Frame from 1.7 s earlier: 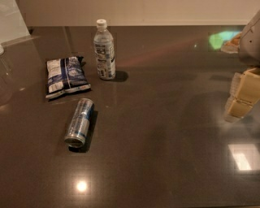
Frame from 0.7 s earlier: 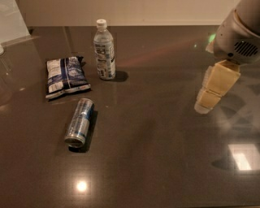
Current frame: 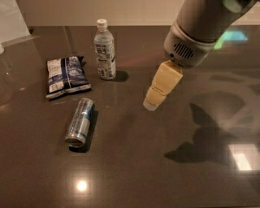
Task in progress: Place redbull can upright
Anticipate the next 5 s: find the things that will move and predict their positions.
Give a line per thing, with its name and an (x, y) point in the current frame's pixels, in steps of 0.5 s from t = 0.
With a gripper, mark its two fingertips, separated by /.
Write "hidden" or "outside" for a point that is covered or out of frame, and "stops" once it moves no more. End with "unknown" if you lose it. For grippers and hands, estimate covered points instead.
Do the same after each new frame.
robot gripper: (149, 108)/(175, 54) (118, 105)/(158, 58) (98, 102)/(152, 63) (88, 99)/(152, 68) (87, 98)/(153, 68) (81, 107)/(147, 77) (71, 111)/(138, 84) (61, 113)/(128, 91) (54, 117)/(121, 98) (57, 120)/(120, 104) (67, 121)/(117, 108)

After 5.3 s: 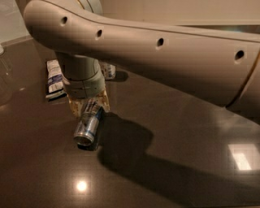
silver and blue Red Bull can: (89, 121) (95, 120) (103, 115) (106, 101) (110, 82) (113, 74) (118, 72) (125, 74) (130, 72) (134, 70) (137, 73)
robot gripper: (78, 117)/(108, 111) (83, 115)/(108, 110) (90, 110)/(113, 105) (93, 94)/(115, 89) (98, 76)/(119, 72) (103, 65)/(118, 63) (110, 60)/(119, 58) (116, 67)/(123, 59) (120, 70)/(130, 55) (125, 71)/(135, 53) (129, 74)/(139, 56)

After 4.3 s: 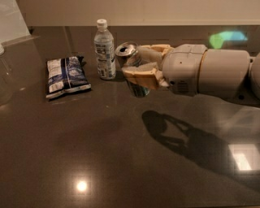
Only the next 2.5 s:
silver and blue Red Bull can: (132, 69) (136, 72) (139, 75) (142, 77) (144, 79) (146, 81)
robot gripper: (123, 71)/(134, 52) (128, 73)/(138, 55) (132, 76)/(141, 59) (136, 78)/(145, 62) (139, 79)/(149, 64) (141, 80)/(151, 65)

